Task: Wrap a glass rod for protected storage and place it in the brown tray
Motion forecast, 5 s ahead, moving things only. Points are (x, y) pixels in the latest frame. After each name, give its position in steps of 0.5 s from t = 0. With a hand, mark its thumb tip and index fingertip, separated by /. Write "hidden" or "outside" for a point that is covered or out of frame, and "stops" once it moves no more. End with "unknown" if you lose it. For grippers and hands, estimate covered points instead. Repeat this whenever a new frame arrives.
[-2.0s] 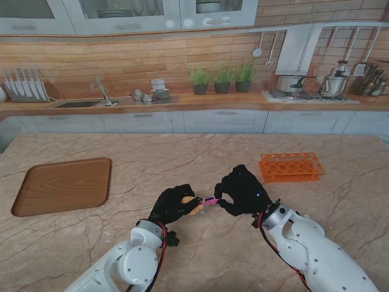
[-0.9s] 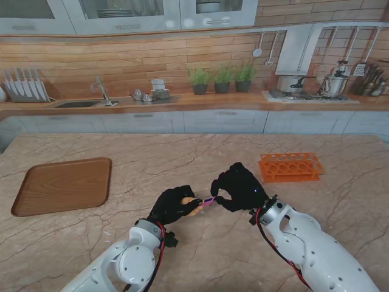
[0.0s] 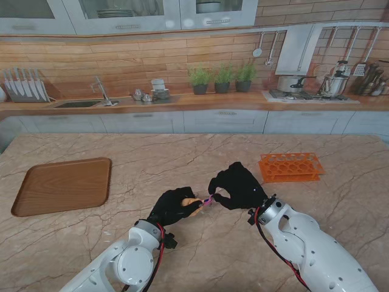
pink elastic band: (207, 201) (207, 201) (207, 201) (203, 201) (200, 201) (198, 201) (197, 200) (199, 198) stops
left black-gloved robot hand: (202, 204)/(195, 198) (202, 206)/(196, 199) (204, 207)/(197, 200) (204, 207)/(196, 200) (204, 208)/(196, 199) (205, 208)/(194, 197) (205, 207)/(194, 197) (203, 204)/(197, 194) (201, 201)/(199, 190) stops
right black-gloved robot hand: (213, 196)/(211, 193) (211, 195)/(210, 192) (208, 195)/(206, 192) (201, 196)/(198, 194) (199, 196)/(196, 194) (197, 197)/(194, 194) (198, 197)/(194, 193) (201, 197)/(199, 190) (205, 197)/(204, 187) (207, 196)/(205, 188) (209, 194)/(204, 191)

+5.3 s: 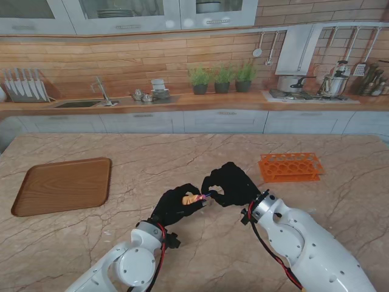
glass rod wrapped in orange cloth: (187, 201) (188, 204) (188, 206) (188, 204) (187, 202) (185, 201) (185, 201) (184, 200) (185, 199) (184, 197) (181, 193)
pink elastic band: (201, 197) (201, 199) (200, 200) (200, 199) (199, 197) (197, 195) (196, 196) (193, 196) (195, 192) (195, 190) (192, 187)
left black-gloved robot hand: (205, 203)/(199, 193) (202, 197)/(196, 192) (200, 193)/(195, 191) (202, 197)/(196, 192) (201, 199)/(197, 191) (198, 199)/(197, 190) (198, 201)/(197, 191) (203, 200)/(196, 190) (201, 193)/(195, 188) (198, 191)/(194, 187) (196, 189)/(192, 183)
right black-gloved robot hand: (210, 193)/(204, 193) (205, 198)/(199, 191) (203, 200)/(196, 189) (203, 200)/(196, 189) (208, 200)/(199, 187) (213, 200)/(203, 185) (206, 201)/(201, 196) (204, 201)/(199, 195) (207, 207)/(203, 205) (212, 211)/(208, 207) (218, 207)/(214, 195)

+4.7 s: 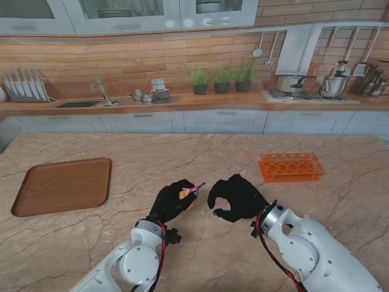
glass rod wrapped in orange cloth: (183, 196) (180, 191) (173, 187) (154, 178) (123, 163) (91, 152) (78, 158) (68, 167) (59, 175) (62, 182) (62, 182)
pink elastic band: (194, 190) (191, 184) (183, 182) (165, 175) (135, 160) (102, 149) (89, 154) (80, 161) (70, 169) (75, 174) (75, 175)
left black-gloved robot hand: (197, 192)/(194, 186) (195, 186)/(190, 181) (193, 188)/(183, 178) (172, 183)/(164, 169) (137, 167)/(133, 155) (102, 156)/(99, 144) (90, 162)/(86, 149) (81, 169)/(77, 155) (73, 177)/(68, 161) (84, 177)/(73, 157) (101, 168)/(91, 144)
right black-gloved robot hand: (214, 213)/(210, 206) (221, 203)/(217, 188) (224, 200)/(222, 180) (224, 202)/(224, 176) (223, 202)/(224, 177) (224, 201)/(225, 177) (224, 201)/(226, 178) stops

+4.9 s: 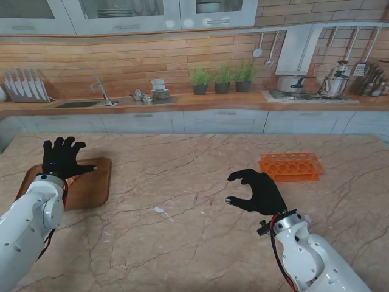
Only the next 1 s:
left black-gloved robot hand: (96, 168)/(84, 144) (123, 169)/(115, 144) (152, 188)/(151, 161)

